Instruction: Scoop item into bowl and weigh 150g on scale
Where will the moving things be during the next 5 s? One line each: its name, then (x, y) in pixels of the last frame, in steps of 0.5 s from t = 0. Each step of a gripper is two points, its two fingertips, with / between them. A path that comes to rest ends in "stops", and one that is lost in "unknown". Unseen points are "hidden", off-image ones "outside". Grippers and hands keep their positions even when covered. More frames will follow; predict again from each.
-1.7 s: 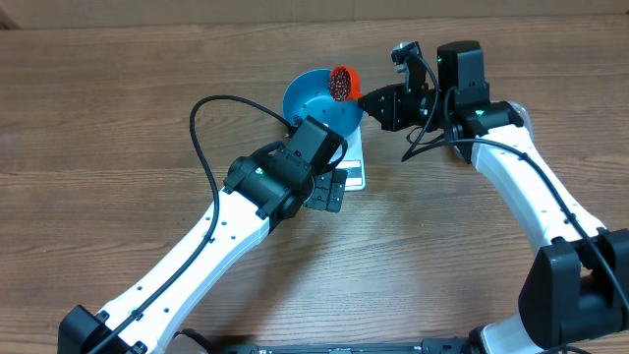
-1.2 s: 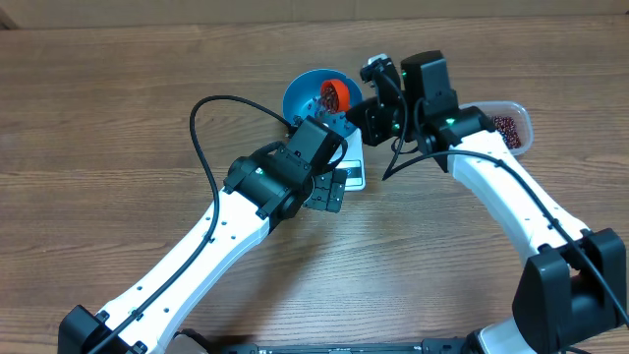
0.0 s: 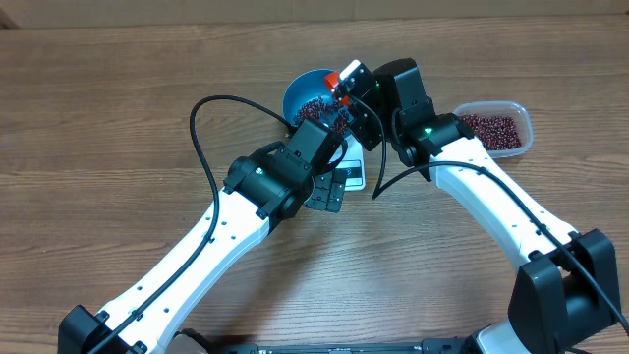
orange measuring scoop: (336, 85) (325, 87) (337, 90) (359, 94) (405, 103) (427, 116) (439, 124) (457, 124) (479, 118) (508, 97) (516, 99)
robot's left gripper: (282, 175)/(332, 185) (282, 175)/(332, 185) (282, 175)/(332, 185) (282, 175)/(332, 185) (284, 172)/(335, 182) (277, 152)/(326, 167) (272, 145)/(319, 161) stops
robot's right gripper: (354, 109)/(354, 109) (349, 111)/(349, 111) (348, 109)/(348, 109) (381, 114)/(381, 114) (420, 121)/(420, 121) (452, 136)/(452, 136) (451, 139)/(451, 139) (461, 142)/(461, 142) (487, 126)/(487, 126) (508, 116)/(508, 116) (509, 125)/(509, 125)

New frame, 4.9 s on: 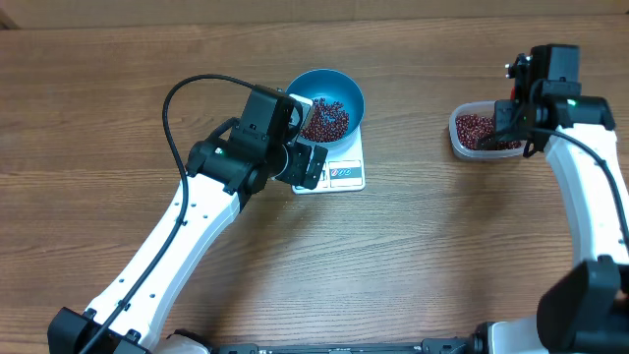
orange measuring scoop: (516, 99) hidden hidden hidden hidden (486, 129) (483, 128) (482, 129) (482, 133) (486, 132) (490, 131)
robot's right gripper: (513, 122)/(513, 122) (506, 132)/(506, 132) (496, 135)/(496, 135) (479, 139)/(479, 139) (471, 139)/(471, 139) (482, 138)/(482, 138) (474, 138)/(474, 138) (480, 141)/(480, 141) (481, 143)/(481, 143) (487, 145)/(487, 145) (491, 144)/(491, 144)

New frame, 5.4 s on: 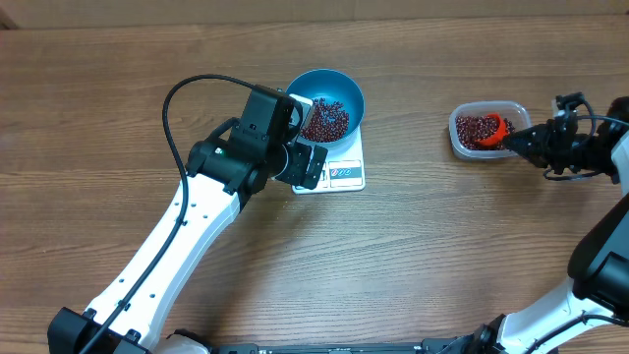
orange measuring scoop: (493, 131) (496, 127) (475, 119) (440, 106) (404, 94) (356, 103) (329, 105) (330, 103) (329, 97) (333, 88) (333, 89)
robot's right gripper: (505, 141)/(505, 141) (510, 138)/(510, 138) (509, 133)/(509, 133) (504, 122)/(504, 122) (430, 111)/(430, 111) (360, 112)/(360, 112) (347, 109)/(347, 109) (344, 116)/(344, 116) (345, 111)/(345, 111) (351, 100)/(351, 100) (345, 106)/(345, 106)

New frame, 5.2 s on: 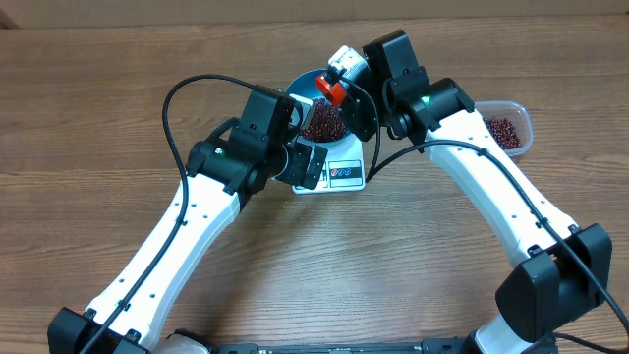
orange measuring scoop: (332, 90) (332, 90) (354, 87) (457, 71) hidden (494, 141) (486, 138) (478, 138) stops
robot's right gripper: (347, 106)/(347, 106) (348, 107)/(348, 107) (353, 102)/(353, 102) (470, 91)/(470, 91) (499, 120)/(499, 120) (493, 139)/(493, 139) (473, 142)/(473, 142) (475, 138)/(475, 138) (481, 137)/(481, 137) (477, 143)/(477, 143) (485, 144)/(485, 144)

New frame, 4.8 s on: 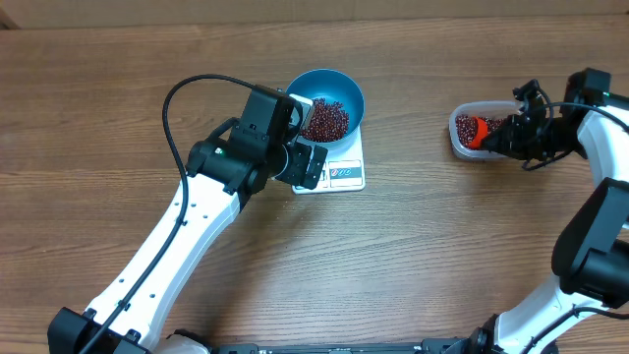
orange measuring scoop: (479, 134) (482, 136) (483, 132) (482, 121) (482, 109) (434, 102) (371, 85) (337, 99) stops
robot's right gripper: (484, 145)/(484, 145) (490, 145)/(490, 145) (500, 150)/(500, 150) (501, 142)/(501, 142) (499, 130)/(499, 130) (455, 120)/(455, 120) (393, 98)/(393, 98) (352, 114)/(352, 114) (352, 109)/(352, 109) stops

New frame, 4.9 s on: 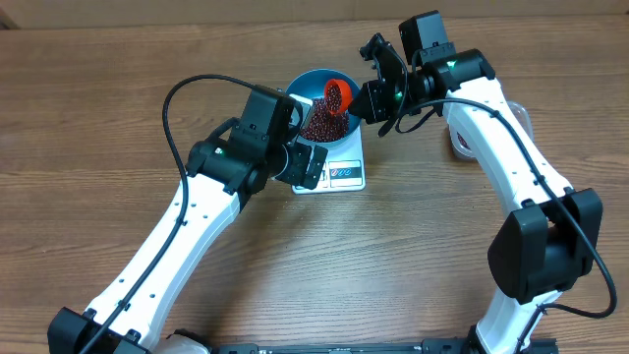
orange measuring scoop: (338, 97) (335, 101) (334, 103) (335, 104) (335, 104) (335, 104) (333, 105) (330, 111) (333, 109) stops
robot's right gripper: (353, 109)/(353, 109) (351, 113)/(351, 113) (349, 115)/(349, 115) (350, 116)/(350, 116) (350, 116)/(350, 116) (350, 116)/(350, 116) (349, 116)/(349, 116) (347, 120)/(347, 120) (348, 120)/(348, 120) stops

